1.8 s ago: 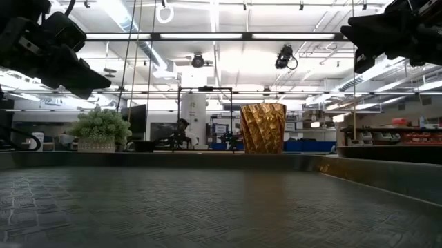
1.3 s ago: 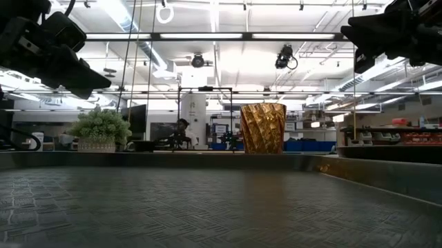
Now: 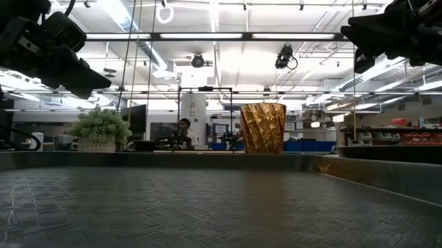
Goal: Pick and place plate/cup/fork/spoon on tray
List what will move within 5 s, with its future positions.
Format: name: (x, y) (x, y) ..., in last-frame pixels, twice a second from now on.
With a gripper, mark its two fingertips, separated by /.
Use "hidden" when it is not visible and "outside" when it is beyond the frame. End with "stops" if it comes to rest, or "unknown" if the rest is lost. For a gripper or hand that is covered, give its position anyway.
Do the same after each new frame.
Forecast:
amber textured cup: (263, 131) (263, 131) (263, 131) (263, 131) (263, 131) (263, 131) (263, 131) (263, 131) (263, 131) (266, 131) (269, 118)
right gripper: (358, 73)/(341, 30) (358, 73)/(341, 30) (358, 73)/(341, 30) (355, 69)/(336, 27) (341, 60)/(315, 21) (309, 64)/(289, 41) (271, 85)/(268, 82) (270, 98)/(268, 96) (271, 107)/(276, 107) (275, 112)/(278, 114) (277, 96)/(279, 97)

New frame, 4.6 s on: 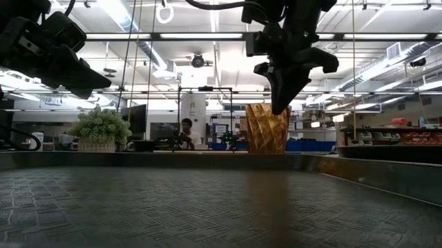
amber textured cup: (267, 131) (269, 115) (285, 94) (284, 114) (282, 125) stops
right gripper: (276, 113)/(278, 114) (277, 92)/(279, 93) (302, 62)/(305, 63) (300, 80)/(305, 81) (299, 85)/(313, 80) (313, 64)/(336, 52) (350, 84)/(366, 76) (380, 98)/(395, 93) (406, 108)/(424, 105) (441, 141)/(441, 141) (441, 148)/(441, 148)

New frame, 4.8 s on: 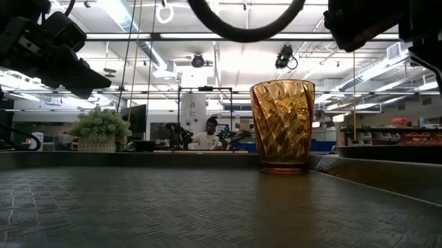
black round plate: (399, 154) (399, 154) (399, 154) (399, 154) (408, 136) (400, 90) (356, 68) (298, 63) (223, 40) (204, 60) (219, 100)

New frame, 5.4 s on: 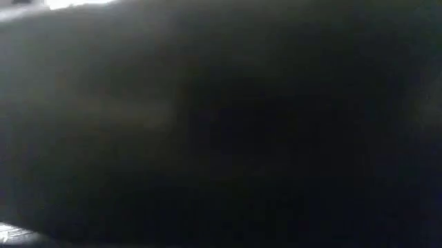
black round plate: (224, 125) (222, 152) stops
left gripper: (87, 99)/(110, 84) (87, 99)/(110, 84) (87, 99)/(110, 84) (87, 99)/(110, 84) (92, 92)/(114, 76) (100, 81)/(120, 63) (108, 70)/(126, 50) (133, 102)/(148, 95) (153, 117)/(166, 112) (173, 132)/(185, 130) (177, 150)/(186, 148)

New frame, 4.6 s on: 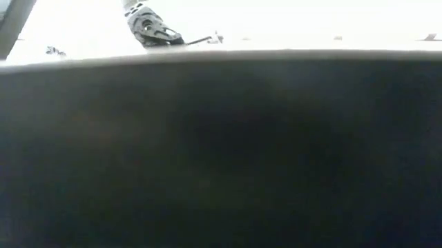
left gripper: (175, 138)/(188, 135) (177, 153)/(185, 152) (179, 153)/(182, 152) (184, 121)/(188, 121) (122, 133)/(126, 132) (80, 148)/(86, 146) (48, 165)/(59, 162) (30, 171)/(55, 167) (48, 159)/(77, 154) (117, 145)/(139, 141) (152, 134)/(170, 131)

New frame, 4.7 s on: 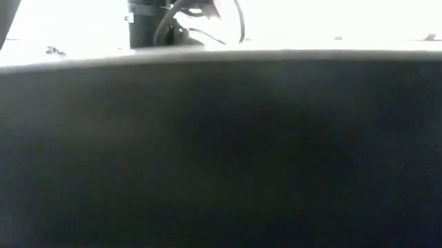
left gripper: (153, 141)/(173, 138) (152, 130)/(169, 127) (151, 118)/(164, 116) (156, 136)/(165, 134) (162, 153)/(166, 152) (162, 117)/(166, 116) (131, 127)/(135, 126) (59, 148)/(64, 146) (31, 158)/(37, 156) (25, 179)/(37, 176) (24, 165)/(52, 160)

